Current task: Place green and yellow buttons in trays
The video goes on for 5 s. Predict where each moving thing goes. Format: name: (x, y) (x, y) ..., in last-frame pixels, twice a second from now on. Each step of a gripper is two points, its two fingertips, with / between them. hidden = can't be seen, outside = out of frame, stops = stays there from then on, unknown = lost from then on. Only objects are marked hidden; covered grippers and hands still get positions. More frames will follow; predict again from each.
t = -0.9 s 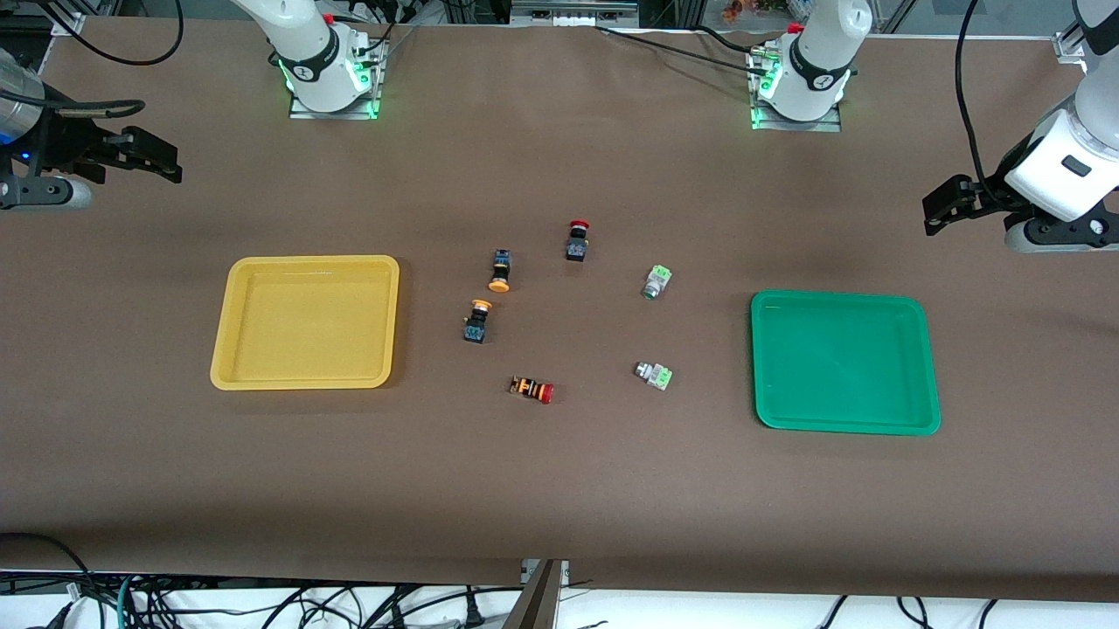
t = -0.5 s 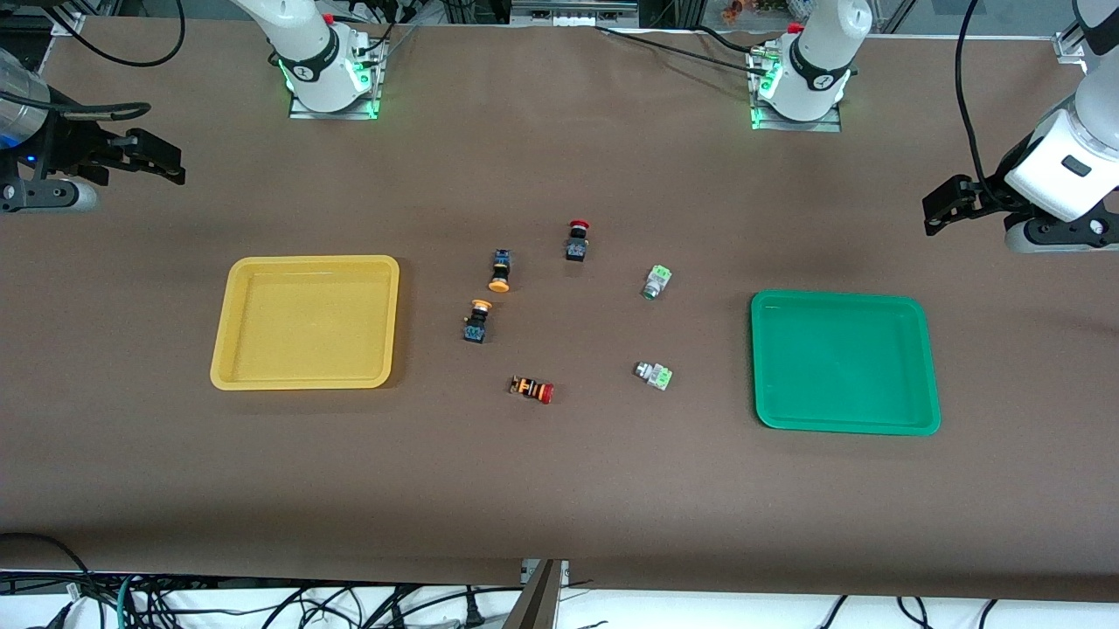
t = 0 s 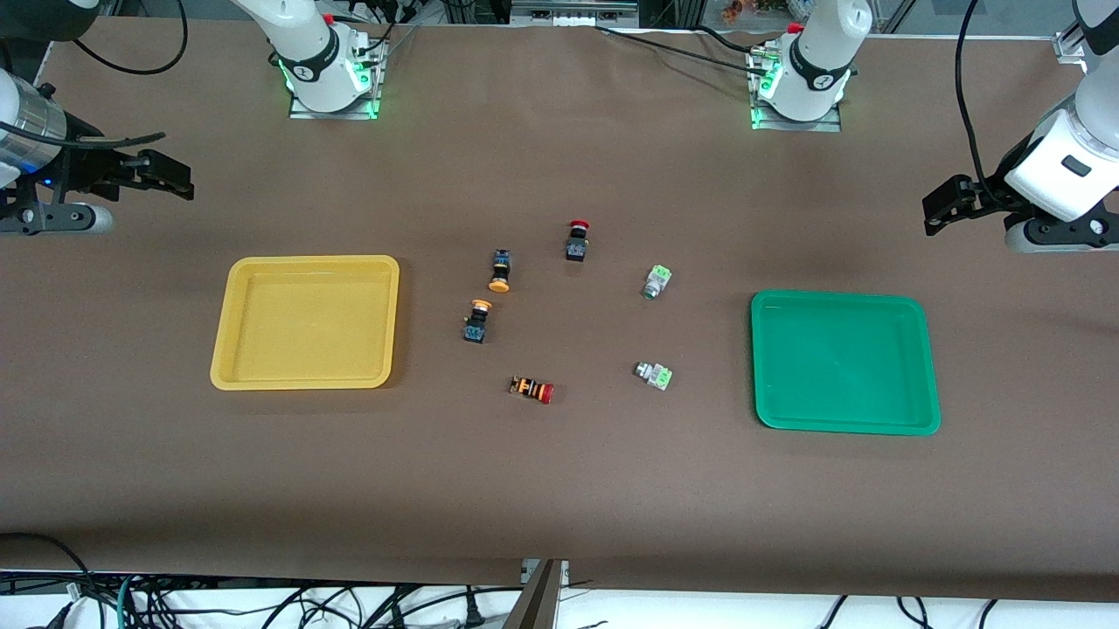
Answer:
yellow-capped black button: (500, 271) (500, 271) (500, 271) (500, 271) (500, 271) (500, 271) (500, 271) hidden hidden hidden (283, 311)
robot's left gripper: (928, 229)/(1001, 227) (928, 229)/(1001, 227) (913, 224)/(984, 223) (872, 243)/(936, 244) (761, 305)/(811, 303) (682, 307)/(730, 302) (643, 283)/(688, 284) (635, 277)/(679, 280) (644, 276)/(669, 279) (669, 274)/(690, 275) (810, 319)/(832, 320)
robot's right gripper: (121, 195)/(189, 194) (163, 222)/(228, 218) (290, 285)/(346, 282) (394, 285)/(444, 291) (468, 253)/(512, 262) (473, 259)/(516, 265) (486, 265)/(503, 267) (461, 272)/(477, 273) (322, 305)/(339, 304) (277, 304)/(293, 304) (269, 310)/(292, 309)

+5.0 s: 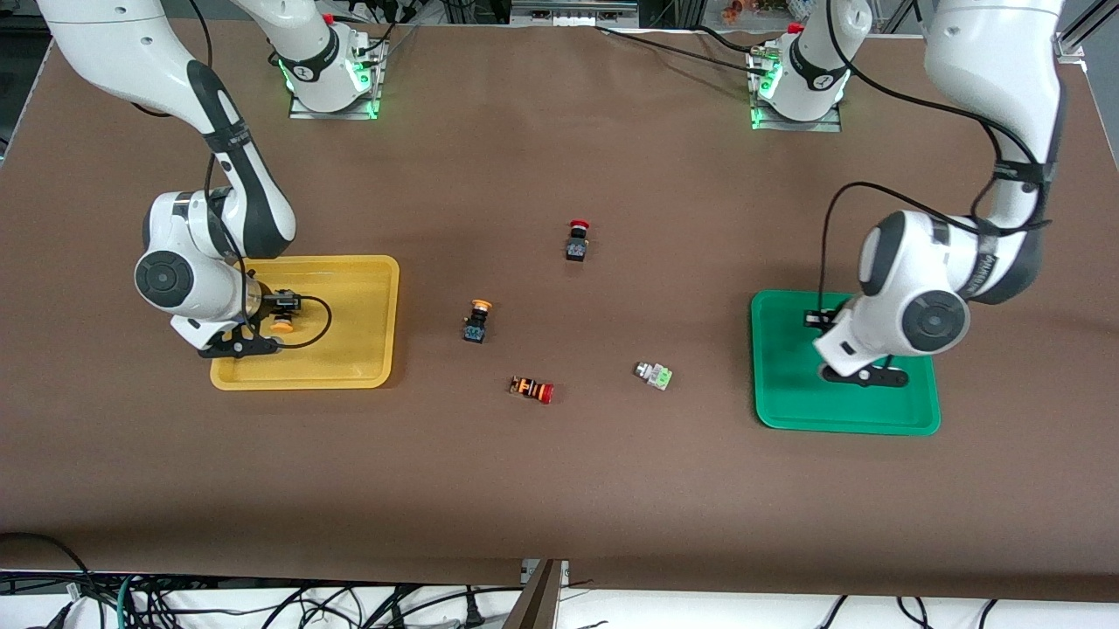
yellow-capped black button: (476, 321) (476, 321) (476, 321) (476, 321) (452, 319) (368, 314) (344, 309) stops
green and silver button: (654, 374) (654, 374) (654, 374) (654, 374) (654, 374) hidden hidden hidden hidden hidden (860, 365)
robot's left gripper: (815, 321)/(838, 322) (810, 335)/(830, 337) (791, 342)/(837, 349) (738, 355)/(788, 347) (650, 363)/(689, 338) (637, 386)/(668, 355) (648, 383)/(662, 368) (695, 376)/(712, 363) (811, 369)/(834, 362) (875, 363)/(898, 364) (854, 365)/(883, 366)
robot's right gripper: (268, 312)/(293, 311) (348, 326)/(397, 319) (440, 323)/(485, 327) (456, 331)/(496, 335) (454, 336)/(473, 337) (356, 334)/(377, 331) (332, 323)/(352, 320) (309, 328)/(352, 322) (198, 285)/(260, 280) (145, 202)/(214, 197) (85, 189)/(159, 189)

